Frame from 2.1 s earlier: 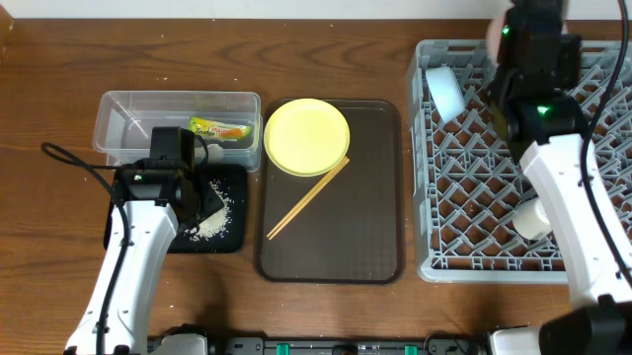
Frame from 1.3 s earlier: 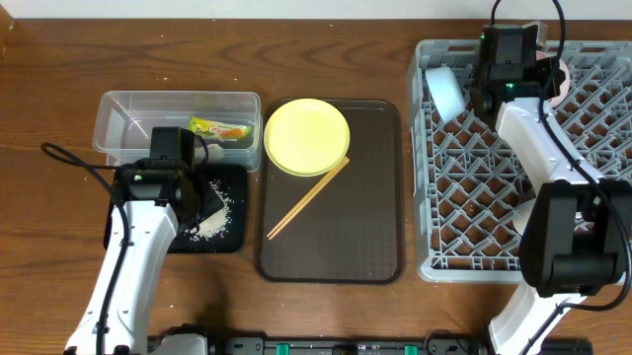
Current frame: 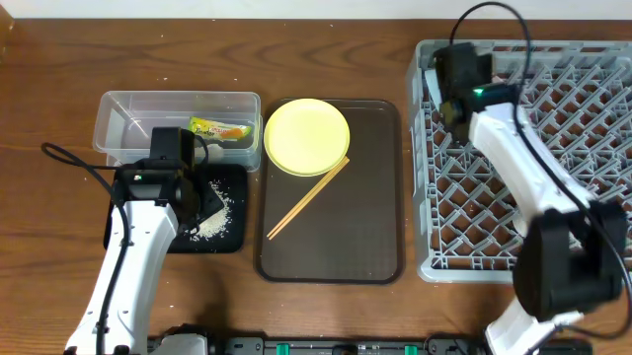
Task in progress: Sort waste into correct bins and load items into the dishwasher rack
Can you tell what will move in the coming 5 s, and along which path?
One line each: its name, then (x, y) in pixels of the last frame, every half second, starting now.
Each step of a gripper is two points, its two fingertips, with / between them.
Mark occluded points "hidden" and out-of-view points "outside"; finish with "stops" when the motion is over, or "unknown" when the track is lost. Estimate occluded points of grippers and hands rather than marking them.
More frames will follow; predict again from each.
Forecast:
wooden chopstick: (309, 199) (309, 199) (309, 199) (309, 199) (316, 205) (319, 208) (321, 208) (327, 211) (346, 217) (369, 221) (379, 223)
wooden chopstick: (307, 197) (307, 197) (307, 197) (307, 197) (307, 197) (307, 197) (312, 200) (323, 208) (340, 212) (359, 214) (366, 215)
robot's right gripper: (477, 108)/(514, 102) (369, 126)/(399, 119) (288, 186)/(307, 179) (274, 213)/(290, 208) (285, 227)/(301, 221) (271, 215)/(288, 207) (267, 212)/(284, 203) (287, 234)/(305, 225) (313, 248)/(331, 238) (319, 236)/(339, 226) (361, 190)/(382, 189)

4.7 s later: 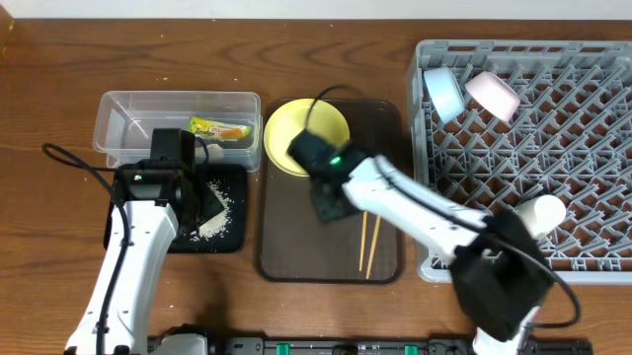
wooden chopstick: (377, 223) (380, 223) (383, 224) (381, 224) (393, 193) (422, 193) (439, 202) stops
wooden chopstick: (365, 215) (367, 215) (368, 215) (369, 215) (369, 215) (369, 215) (369, 215) (369, 215) (368, 215) (368, 216) (387, 210)
robot's right gripper: (333, 206)/(355, 200) (367, 200)/(388, 199) (374, 221)/(391, 221) (380, 222)/(380, 222) (390, 191)/(390, 191) (446, 183)/(446, 183) (436, 188)/(448, 187) (395, 163)/(413, 161) (359, 197)/(378, 193) (363, 216)/(370, 215) (370, 215)/(370, 215)

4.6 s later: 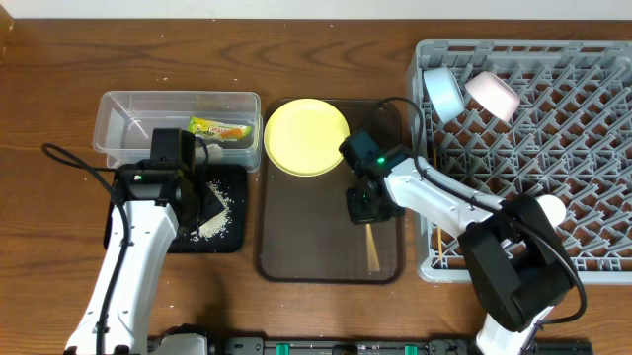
wooden chopstick: (367, 216) (392, 208) (417, 200) (437, 194) stops
yellow plate: (306, 137) (306, 137) (306, 137) (306, 137) (306, 137) (306, 137) (309, 140) (322, 152) (365, 156) (427, 154) (489, 153)
robot's right gripper: (365, 216)/(368, 216) (371, 205)/(371, 205) (438, 181)/(438, 181) (436, 187)/(448, 187) (403, 155)/(421, 154) (342, 138)/(369, 134) (336, 148)/(356, 149) (358, 156)/(358, 156) (436, 120)/(436, 120) (558, 115)/(558, 115) (538, 130)/(538, 130)

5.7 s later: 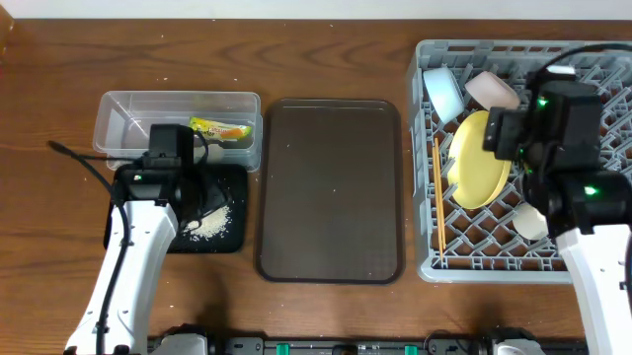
robot's left gripper: (192, 209)/(223, 192) (211, 231)/(245, 224) (187, 224)/(231, 218) (180, 224)/(229, 219) (179, 224)/(229, 219) (179, 224)/(230, 219) (179, 224)/(230, 219) (179, 224)/(230, 219) (179, 224)/(230, 219) (179, 224)/(230, 219) (175, 233)/(225, 227)
robot's right gripper: (493, 115)/(550, 119) (463, 160)/(516, 168) (464, 198)/(517, 203) (457, 223)/(508, 228) (457, 223)/(508, 228) (455, 213)/(508, 210) (458, 199)/(514, 192) (461, 202)/(515, 200) stops

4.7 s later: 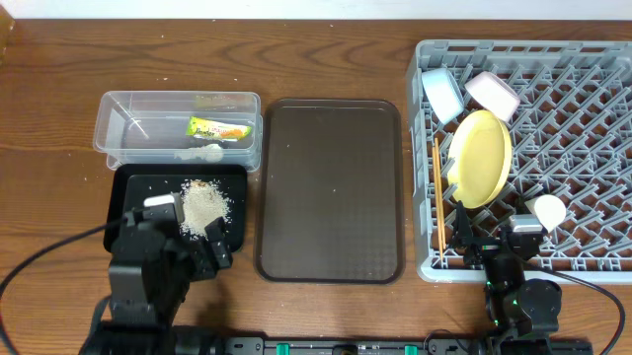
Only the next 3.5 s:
robot's left gripper: (172, 226)/(224, 220) (182, 225)/(229, 220) (181, 203)/(229, 201) stops

